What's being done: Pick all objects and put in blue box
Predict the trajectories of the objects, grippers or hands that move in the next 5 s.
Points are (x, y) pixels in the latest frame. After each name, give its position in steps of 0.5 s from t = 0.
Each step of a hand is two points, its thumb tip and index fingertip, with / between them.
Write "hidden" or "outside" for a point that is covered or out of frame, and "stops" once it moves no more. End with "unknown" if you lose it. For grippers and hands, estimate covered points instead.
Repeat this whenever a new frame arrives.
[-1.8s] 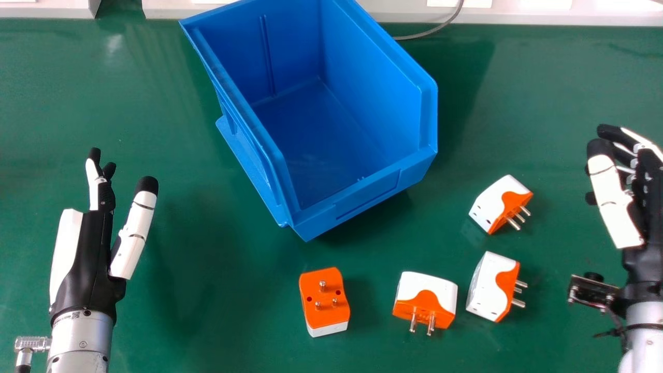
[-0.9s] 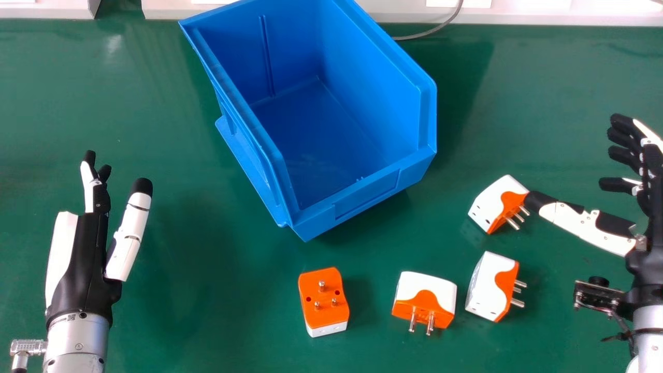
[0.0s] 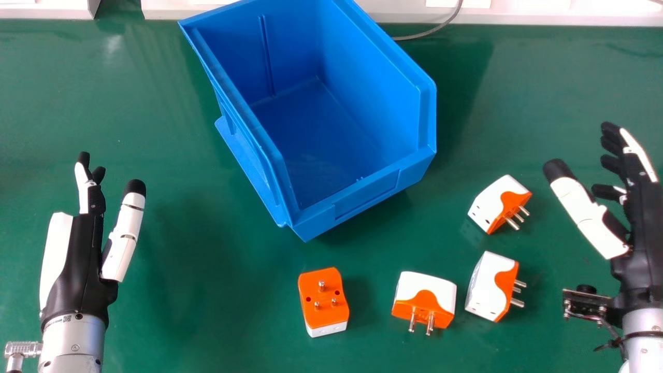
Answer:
white and orange plug adapter: (500, 204) (500, 204) (501, 203) (503, 200) (505, 197) (505, 195) (503, 192) (501, 191) (498, 189) (496, 189) (493, 193)
right robot hand: (550, 166)/(605, 127) (520, 181)/(580, 133) (494, 196)/(558, 139) (490, 208)/(547, 147) (486, 219)/(536, 155) (484, 223)/(529, 159) (483, 221)/(525, 159) (480, 219)/(519, 157) (470, 216)/(514, 157) (465, 215)/(509, 158) (473, 223)/(498, 163)

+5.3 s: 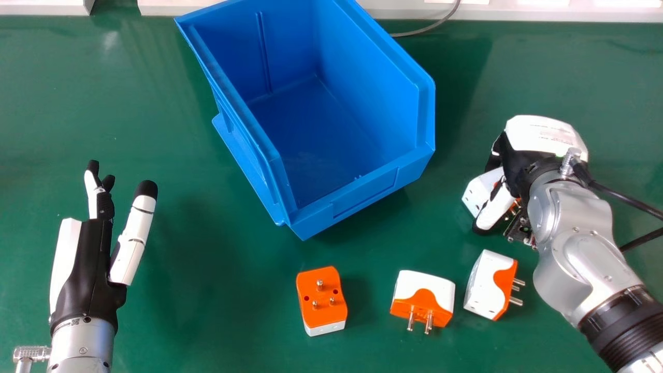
white and orange plug adapter: (492, 195) (490, 197) (497, 188) (494, 183) (450, 165) (370, 118) (327, 68) (305, 54) (291, 63) (290, 81) (278, 111)
right robot hand: (478, 228)/(491, 166) (478, 231)/(488, 168) (481, 220)/(497, 160) (478, 218)/(492, 153) (436, 205)/(443, 132) (359, 162)/(362, 87) (318, 109)/(324, 36) (299, 94)/(303, 22) (289, 102)/(289, 31) (275, 99)/(288, 32) (264, 85)/(293, 12)

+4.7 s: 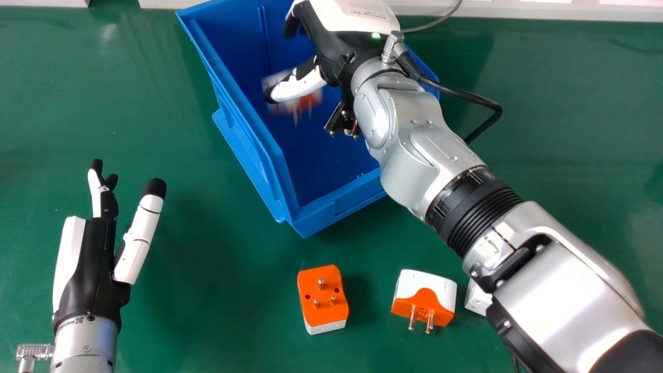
white and orange plug adapter: (292, 92) (269, 124) stops
left robot hand: (156, 182)/(97, 163) (157, 181)/(98, 162) (153, 182)/(95, 163) (146, 177)/(88, 159) (142, 177)/(84, 159) (139, 174)/(83, 157) (135, 172)/(79, 157) (132, 171)/(76, 157) (129, 169)/(74, 155) (126, 165)/(70, 152) (126, 163)/(70, 150)
right robot hand: (268, 95)/(289, 30) (261, 78)/(295, 0) (296, 87)/(337, 0) (379, 175)/(448, 31) (436, 273)/(500, 141) (458, 320)/(496, 199) (468, 321)/(492, 212) (475, 324)/(486, 226) (478, 324)/(480, 235) (486, 316)/(483, 229) (495, 318)/(488, 232)

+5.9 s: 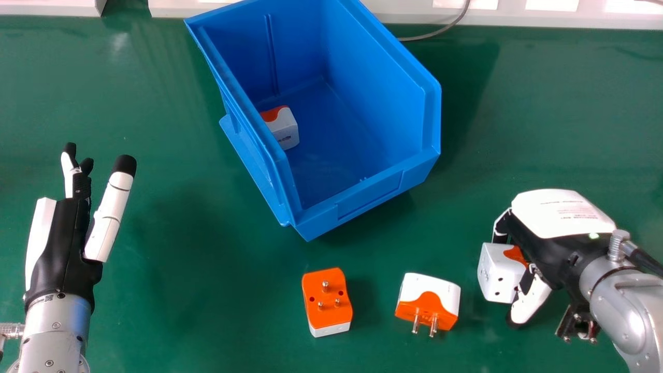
white and orange plug adapter: (269, 124) (269, 124) (269, 124) (269, 124) (270, 122) (272, 118) (270, 116) (268, 111) (260, 94) stops
white and orange plug adapter: (504, 274) (499, 258) (473, 220) (414, 149) (363, 100) (329, 91) (319, 110) (312, 127) (338, 144) stops
right robot hand: (513, 321)/(497, 236) (505, 311)/(491, 218) (477, 274)/(464, 179) (418, 199)/(406, 110) (368, 146)/(355, 63) (339, 135)/(320, 56) (322, 138)/(312, 58) (295, 125)/(305, 37) (290, 125)/(332, 12) (355, 217)/(401, 83) (401, 301)/(448, 175)

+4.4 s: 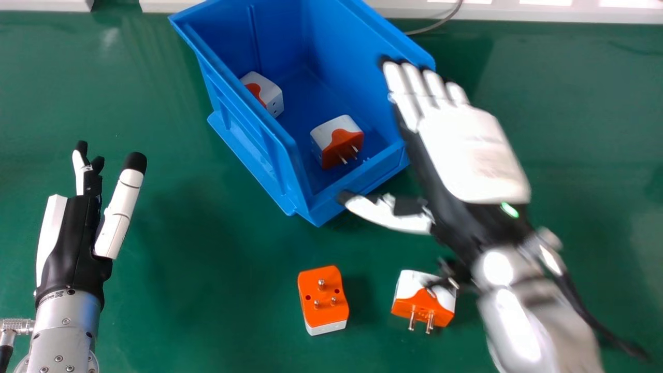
white and orange plug adapter: (425, 300) (425, 300) (425, 300) (425, 300) (425, 300) (426, 303) (430, 300) (433, 299) (433, 294) (422, 241) (401, 137)
left robot hand: (137, 157)/(82, 145) (132, 157)/(78, 144) (132, 157)/(77, 144) (131, 153)/(75, 142) (125, 152)/(69, 145) stops
right robot hand: (341, 197)/(384, 61) (399, 288)/(449, 161) (408, 343)/(442, 220) (409, 359)/(425, 244) (415, 356)/(420, 252) (415, 343)/(416, 248) (429, 344)/(421, 259) (440, 344)/(425, 268) (440, 340)/(423, 262) (428, 289)/(411, 206) (405, 185)/(392, 103)

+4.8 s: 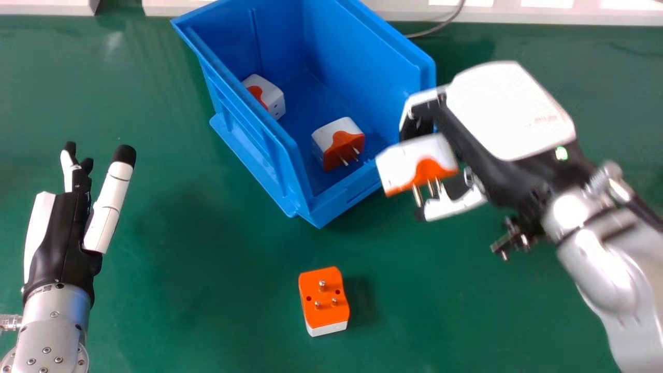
white and orange plug adapter: (416, 167) (378, 91) (329, 76) (324, 81) (320, 87) (314, 86) (309, 87) stops
left robot hand: (125, 149)/(70, 145) (125, 150)/(70, 146) (123, 153)/(68, 147) (127, 152)/(73, 146) (131, 151)/(77, 145) (131, 151)/(77, 143) (132, 148)/(78, 141) (134, 146)/(78, 139) (139, 145)/(81, 135) (140, 145)/(79, 131) (139, 144)/(78, 129)
right robot hand: (421, 214)/(406, 133) (382, 140)/(370, 59) (338, 120)/(320, 42) (331, 124)/(314, 50) (327, 128)/(310, 57) (309, 121)/(298, 24) (310, 116)/(301, 3) (351, 143)/(342, 24) (383, 259)/(385, 135) (351, 316)/(350, 195) (332, 338)/(328, 226)

